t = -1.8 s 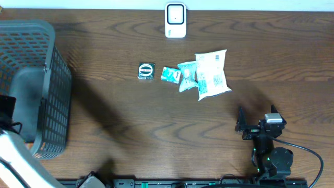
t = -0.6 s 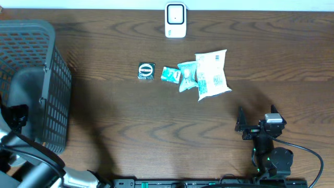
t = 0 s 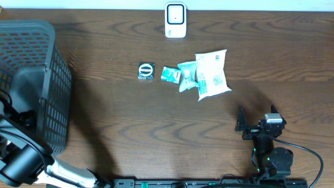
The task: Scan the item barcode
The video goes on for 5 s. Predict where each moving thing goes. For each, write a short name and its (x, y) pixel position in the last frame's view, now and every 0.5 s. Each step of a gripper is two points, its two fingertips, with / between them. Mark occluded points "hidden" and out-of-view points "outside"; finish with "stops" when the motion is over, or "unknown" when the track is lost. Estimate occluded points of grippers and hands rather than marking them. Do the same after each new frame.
small orange packet: hidden hidden hidden hidden hidden (13, 49) (101, 24) (158, 39) (162, 61) (161, 74) (159, 84)
robot's left gripper: (30, 153)/(34, 129) (31, 153)/(34, 134) (34, 149)/(35, 141) (32, 135)/(33, 134) outside (5, 46)/(6, 45) (102, 21)/(104, 21) (158, 38)/(160, 38) (167, 60)/(168, 60) (151, 73)/(152, 73) (149, 81)/(157, 80)

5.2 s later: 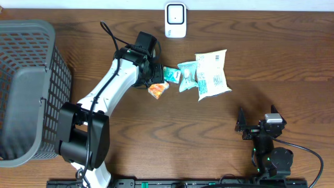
robot's left gripper: (147, 80)/(162, 78) (121, 53)/(141, 48) (90, 51)/(116, 41) (70, 64)/(99, 54) (65, 65)/(95, 55) stops
robot's right gripper: (241, 107)/(269, 106) (241, 107)/(269, 106) (241, 107)/(269, 106) (241, 107)/(269, 106) (241, 107)/(269, 106) (241, 107)/(269, 106) (241, 107)/(269, 106) (244, 104)/(274, 103) (261, 98)/(295, 101) (292, 102)/(331, 110) (274, 28)/(318, 27)

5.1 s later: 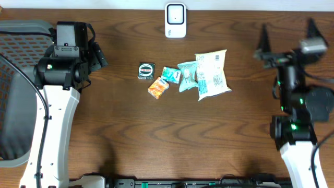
large yellow snack bag: (212, 75) (212, 75) (212, 75) (212, 75) (212, 75) (212, 75) (212, 75) (212, 75) (213, 53) (205, 42) (192, 41)
robot's right gripper: (259, 25)/(299, 17) (227, 36)/(256, 20) (222, 34)/(247, 23) (220, 41)/(243, 41) (222, 44)/(245, 46) (220, 51)/(241, 55) (211, 67)/(230, 70) (212, 76)/(214, 76) (213, 57)/(213, 57) (205, 37)/(205, 37) (194, 41)/(194, 41)

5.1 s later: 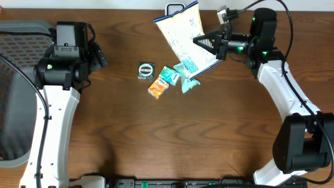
large yellow snack bag: (189, 41) (190, 39) (196, 42) (222, 55) (238, 60) (254, 66) (260, 68) (249, 64) (227, 49) (217, 55) (235, 62)
robot's right gripper: (194, 40)/(194, 40) (194, 39)/(194, 39) (195, 40)/(195, 40) (233, 50)/(233, 50) (243, 62)/(243, 62) (234, 65)/(251, 63) (245, 70)/(262, 68) (251, 71)/(252, 71) (221, 42)/(221, 42) (204, 62)/(204, 62) (245, 60)/(245, 62)

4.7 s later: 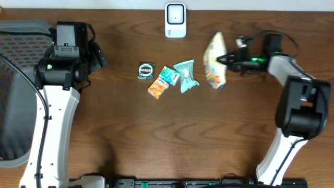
large yellow snack bag: (215, 61) (242, 64) (241, 68) (241, 69) (241, 73) (242, 76) (242, 76) stops
robot's right gripper: (218, 60)/(218, 60) (250, 65)/(251, 68) (270, 63)/(270, 63) (244, 57)/(244, 57) (241, 76)/(241, 76) (246, 63)/(246, 63) (235, 94)/(235, 94) (239, 71)/(239, 71) (240, 80)/(240, 80) (236, 85)/(236, 85) (246, 42)/(246, 42)

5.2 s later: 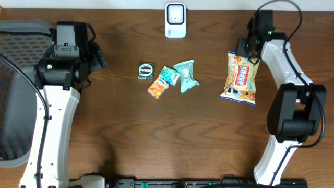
large yellow snack bag: (241, 78) (241, 79) (241, 79) (232, 70) (227, 65) (227, 65) (228, 64) (229, 63) (230, 62) (227, 69) (222, 75)
robot's right gripper: (244, 50)/(244, 50) (242, 60)/(242, 60) (247, 68)/(247, 68) (236, 74)/(236, 74) (208, 62)/(209, 63) (242, 48)/(257, 55) (231, 64)/(245, 72) (228, 63)/(236, 69) (231, 68)/(231, 68) (239, 61)/(239, 61) (231, 74)/(242, 79)

